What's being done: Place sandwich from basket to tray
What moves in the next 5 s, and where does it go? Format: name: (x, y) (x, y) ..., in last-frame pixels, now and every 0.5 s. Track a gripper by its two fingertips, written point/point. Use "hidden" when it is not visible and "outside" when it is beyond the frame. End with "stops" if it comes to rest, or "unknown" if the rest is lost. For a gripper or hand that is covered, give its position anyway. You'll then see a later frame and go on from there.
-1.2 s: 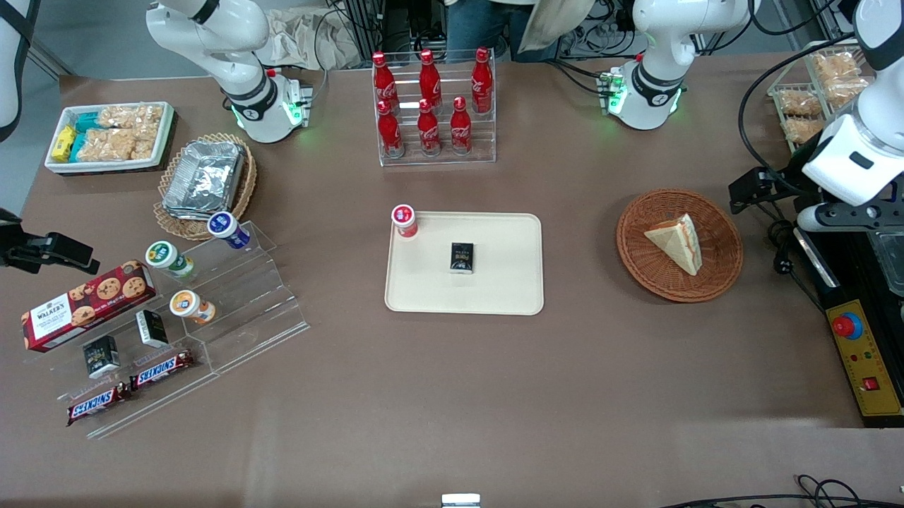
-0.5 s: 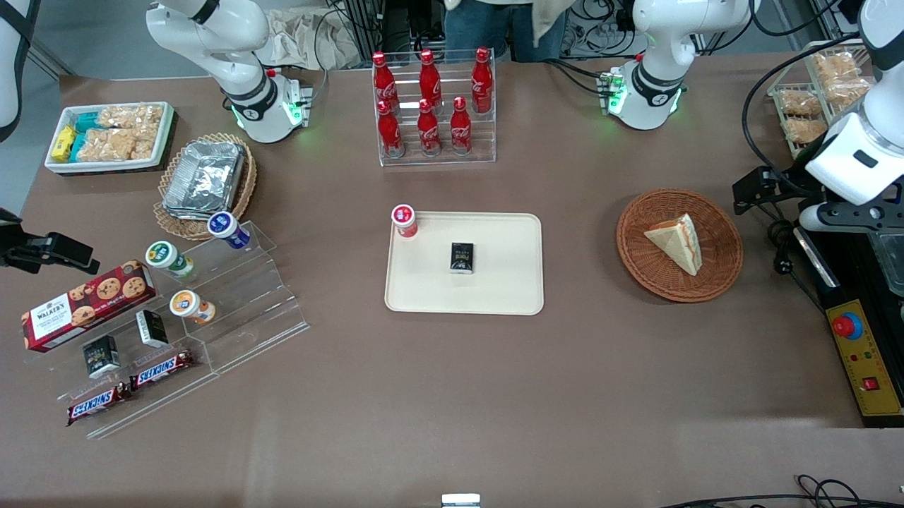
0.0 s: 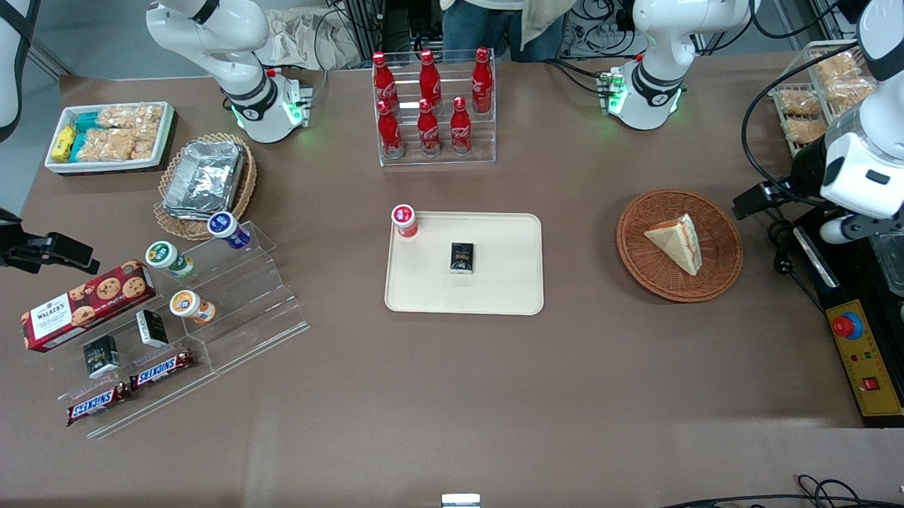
triangular wrapped sandwich: (678, 243) (678, 243) (678, 243) (678, 243) (678, 243) (678, 243) (683, 240) (678, 234) (609, 217) (537, 235) (528, 257)
gripper: (739, 215)/(790, 199) (754, 183)/(791, 152) (739, 188)/(767, 154) (704, 221)/(728, 191) (679, 235)/(701, 208) (665, 243)/(687, 218) (667, 241)/(680, 229) (675, 223)/(686, 215) (605, 197)/(614, 195) (536, 214)/(545, 215) (526, 240)/(534, 240)

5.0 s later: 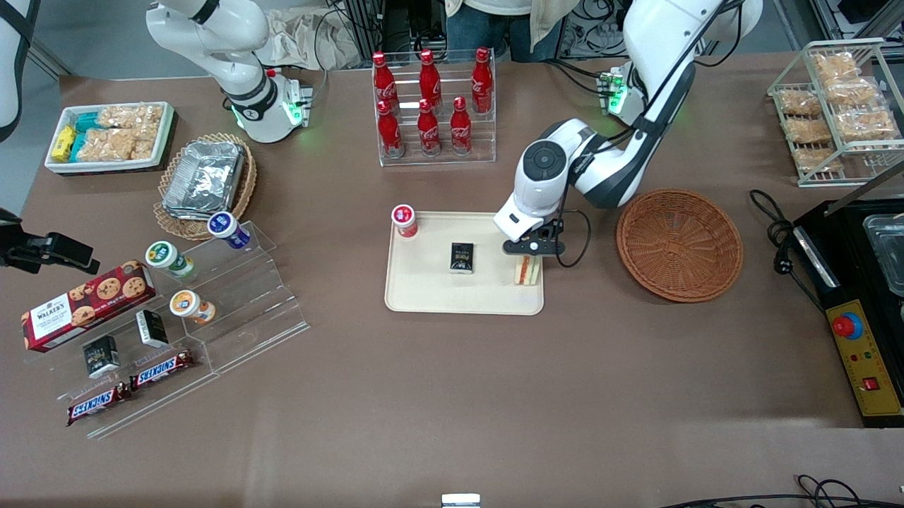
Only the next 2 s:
gripper: (526, 240)/(534, 240) (519, 242)/(542, 242) (518, 240)/(556, 239) (565, 242)/(612, 233) (690, 214)/(745, 208)

